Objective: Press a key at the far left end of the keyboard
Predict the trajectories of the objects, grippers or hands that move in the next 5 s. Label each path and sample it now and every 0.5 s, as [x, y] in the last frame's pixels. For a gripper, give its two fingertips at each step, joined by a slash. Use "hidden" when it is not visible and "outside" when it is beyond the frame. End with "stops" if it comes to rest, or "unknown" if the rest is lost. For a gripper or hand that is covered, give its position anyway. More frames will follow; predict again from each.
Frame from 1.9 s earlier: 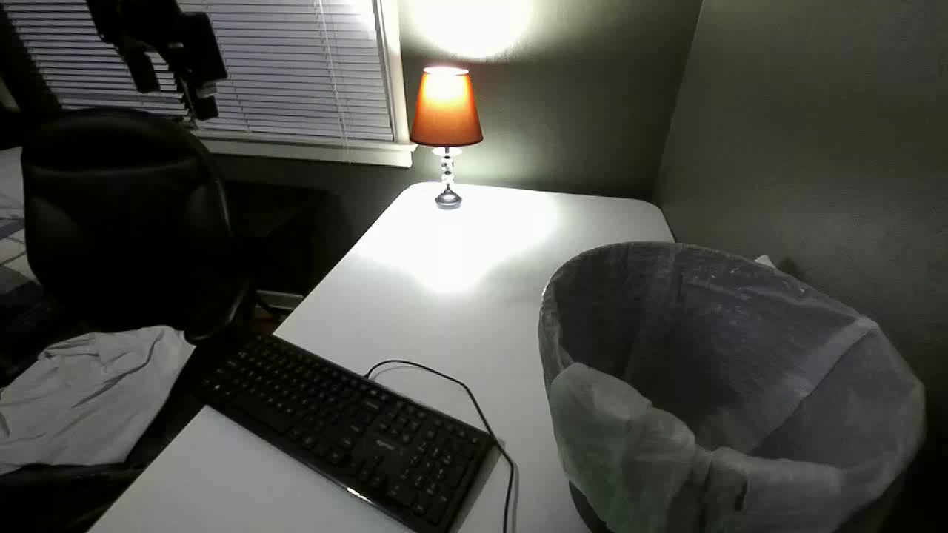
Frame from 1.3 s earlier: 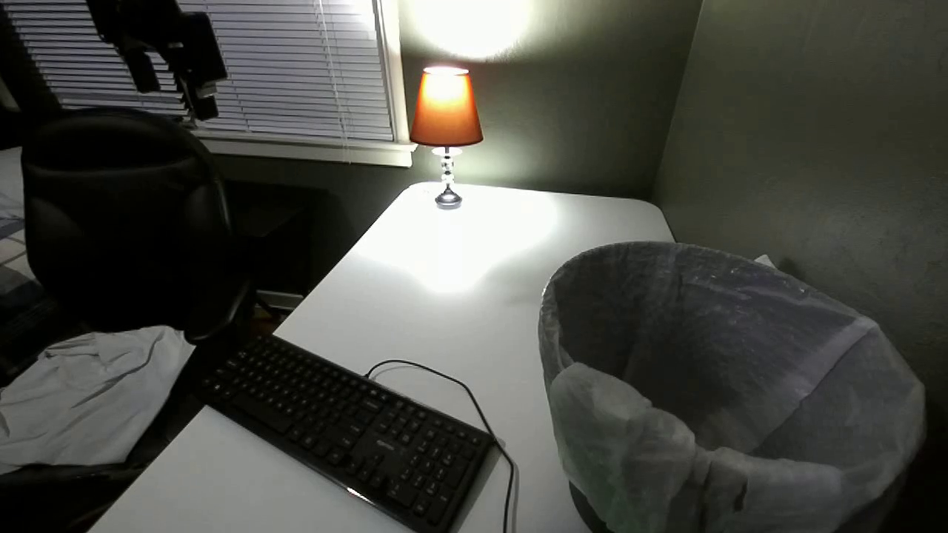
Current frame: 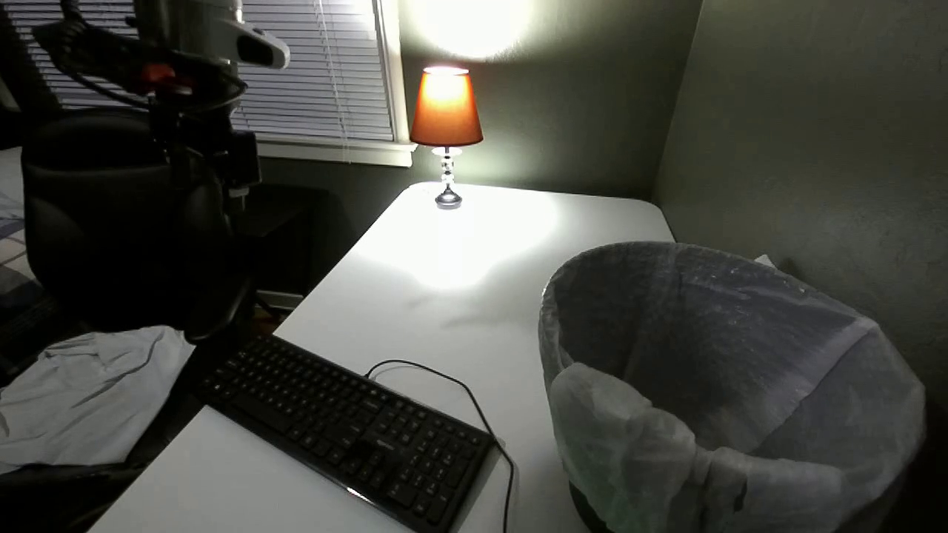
gripper: [235, 211]/[188, 187] [237, 267]/[191, 243] [235, 305]/[191, 281] [243, 322]/[214, 308] [230, 325]/[226, 324] [233, 333]/[233, 332] [238, 337]/[237, 336] [241, 339]/[240, 339] stops

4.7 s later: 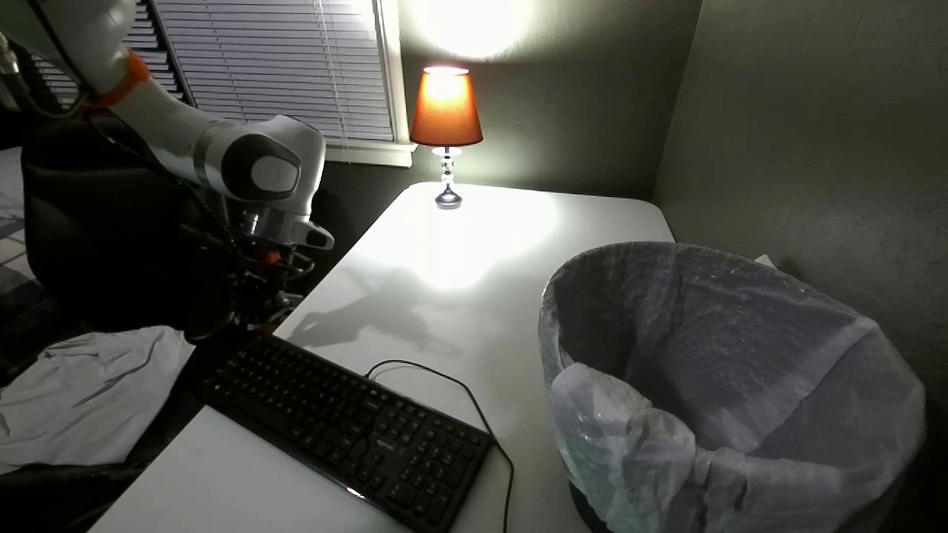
gripper: [246, 341]/[246, 341] [250, 341]/[249, 341] [253, 341]/[252, 341] [254, 341]/[254, 341] [255, 339]/[255, 339] [256, 340]/[256, 340] [257, 341]/[256, 341] [257, 341]/[256, 341] [255, 340]/[255, 340] [258, 334]/[257, 334] [271, 331]/[247, 323]

